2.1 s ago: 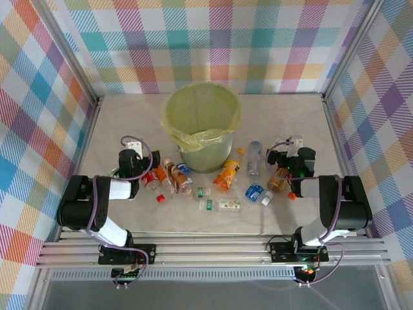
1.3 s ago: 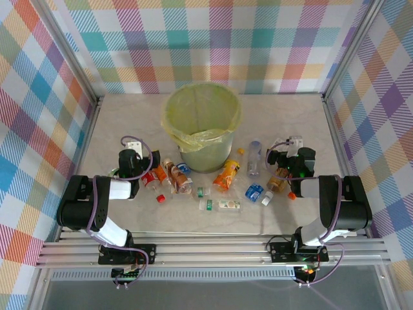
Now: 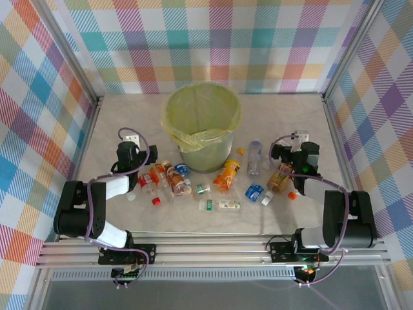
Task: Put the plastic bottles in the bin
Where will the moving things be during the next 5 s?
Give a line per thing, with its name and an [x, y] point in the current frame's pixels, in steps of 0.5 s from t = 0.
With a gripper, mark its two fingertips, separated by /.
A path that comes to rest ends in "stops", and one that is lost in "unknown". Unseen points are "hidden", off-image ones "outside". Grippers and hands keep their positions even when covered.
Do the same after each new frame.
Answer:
clear bottle with green label: [122, 181] [122, 183] [122, 183] [122, 183] [121, 183] [117, 183] [112, 175] [112, 129] [161, 83] [194, 78] [206, 95]
clear bottle with red label and red cap: [145, 180] [138, 183] stops
robot's left gripper: [129, 149]/[151, 147] [119, 137]/[142, 132] [106, 160]/[127, 146] [110, 188]/[129, 171] [110, 194]/[122, 178] [108, 193]/[118, 177] [106, 186]/[112, 175] [104, 135]/[112, 126] [163, 80]/[174, 77] [200, 85]/[211, 87] [203, 100]/[213, 104]
robot's right gripper: [276, 143]/[298, 144] [283, 141]/[306, 144] [289, 136]/[313, 140] [289, 139]/[313, 143] [289, 138]/[313, 143] [288, 138]/[312, 143] [288, 139]/[311, 143] [290, 133]/[314, 139] [295, 140]/[318, 150] [298, 153]/[320, 167] [302, 160]/[324, 175]

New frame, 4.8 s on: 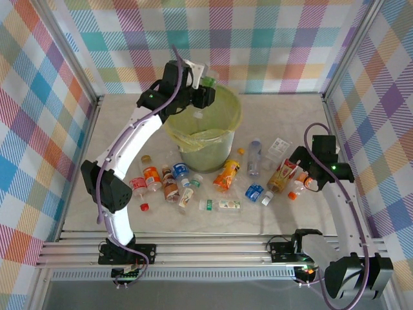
clear bottle with green label: [206, 87] [207, 107] [208, 113] [208, 118] hidden hidden hidden hidden hidden hidden hidden
small clear bottle with orange cap: [301, 184] [301, 184] [301, 184] [301, 184] [301, 184] [301, 184] [301, 184] [302, 184] [305, 183] [314, 169] [281, 147]
robot's left gripper: [202, 90]/[213, 93] [204, 108]/[213, 112] [204, 116]/[212, 121] [201, 118]/[212, 125] [198, 115]/[213, 123] [190, 99]/[208, 107] [175, 101]/[194, 106] [153, 113]/[174, 114] [128, 129]/[156, 124] [106, 147]/[132, 135] [102, 164]/[122, 148]
robot's right gripper: [299, 157]/[321, 171] [304, 163]/[326, 180] [304, 176]/[324, 194] [305, 182]/[324, 200] [302, 181]/[320, 199] [299, 181]/[318, 199] [297, 181]/[315, 197] [298, 181]/[315, 197] [300, 183]/[309, 192] [307, 168]/[317, 177] [292, 134]/[303, 140]

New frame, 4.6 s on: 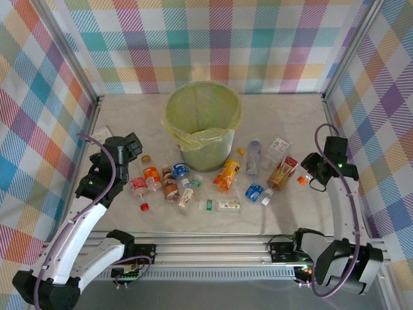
small clear bottle with orange cap: [315, 167] [276, 144] [236, 121] [199, 99] hidden hidden hidden hidden hidden hidden hidden
robot's left gripper: [103, 150]/[128, 137] [102, 165]/[122, 149] [106, 169]/[125, 153] [107, 169]/[126, 152] [107, 169]/[126, 152] [107, 169]/[126, 152] [107, 169]/[126, 152] [107, 170]/[126, 153] [111, 176]/[130, 161] [116, 185]/[134, 169] [120, 182]/[135, 166]
robot's right gripper: [308, 164]/[318, 172] [282, 126]/[293, 130] [219, 95]/[230, 92] [194, 101]/[203, 97] [195, 120]/[203, 115] [196, 128]/[202, 122] [194, 137]/[202, 129] [193, 140]/[204, 128] [191, 131]/[206, 115] [199, 96]/[221, 79] [239, 105]/[267, 98]

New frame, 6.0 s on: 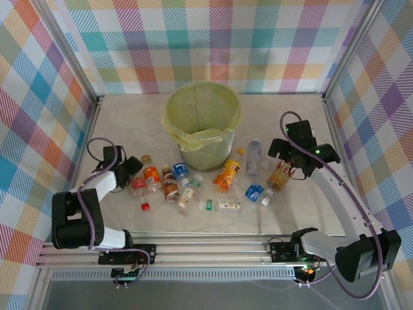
clear bottle with red label and red cap: [137, 183] [136, 183] [131, 178] [130, 178] [131, 178] [131, 177] [129, 152] [135, 101] [176, 78] [197, 95] [199, 111]
robot's left gripper: [126, 178]/[137, 166] [124, 177]/[132, 167] [116, 168]/[124, 160] [116, 166]/[123, 159] [117, 168]/[124, 161] [118, 168]/[125, 161] [112, 145]/[119, 138] [120, 85]/[128, 79] [176, 54]/[185, 52] [199, 81]/[208, 82] [198, 99]/[209, 101]
robot's right gripper: [277, 149]/[302, 158] [279, 153]/[302, 163] [280, 157]/[302, 169] stops

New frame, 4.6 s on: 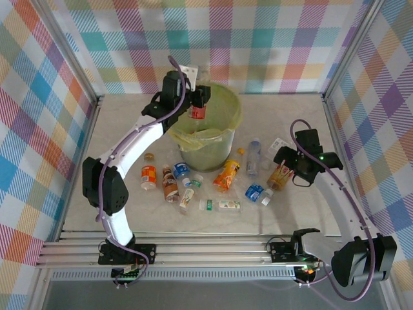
clear bottle with red label and red cap: [199, 100] [200, 113] [204, 120] hidden hidden hidden hidden hidden hidden hidden hidden
red and gold tea bottle: [281, 175] [281, 175] [281, 175] [281, 175] [281, 175] [281, 175] [284, 175] [288, 177] [293, 173] [295, 163] [280, 144]
robot's left gripper: [199, 87]/[208, 88] [199, 99]/[209, 101] [197, 101]/[213, 105] [193, 98]/[212, 101] [168, 88]/[193, 89] [141, 110]/[167, 106] [129, 123]/[154, 116] [121, 130]/[146, 120] [106, 146]/[129, 131] [103, 157]/[124, 141] [110, 164]/[130, 148]
robot's right gripper: [282, 158]/[304, 171] [282, 160]/[304, 173] [283, 163]/[303, 177] [281, 164]/[301, 178] [279, 166]/[298, 179] [276, 169]/[294, 181] [277, 172]/[294, 182] [282, 175]/[296, 185] [287, 170]/[300, 178] [291, 159]/[303, 167] [275, 135]/[290, 140]

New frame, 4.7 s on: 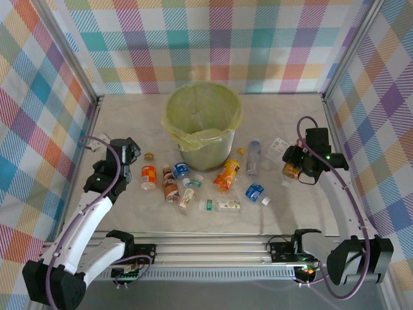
red and gold tea bottle: [295, 161] [272, 135] [249, 109] [231, 93] [217, 99] [203, 104] [197, 109] [196, 117] [197, 130] stops
robot's left gripper: [104, 159]/[126, 143] [111, 165]/[130, 149] [117, 166]/[135, 150] stops
robot's right gripper: [289, 157]/[302, 164] [271, 130]/[286, 134] [245, 105]/[261, 106] [220, 89]/[235, 88] [197, 86]/[211, 84] [188, 103]/[201, 100] [188, 113]/[201, 110] [189, 121]/[202, 119] [188, 124]/[205, 120] [187, 115]/[207, 109] [205, 91]/[231, 83]

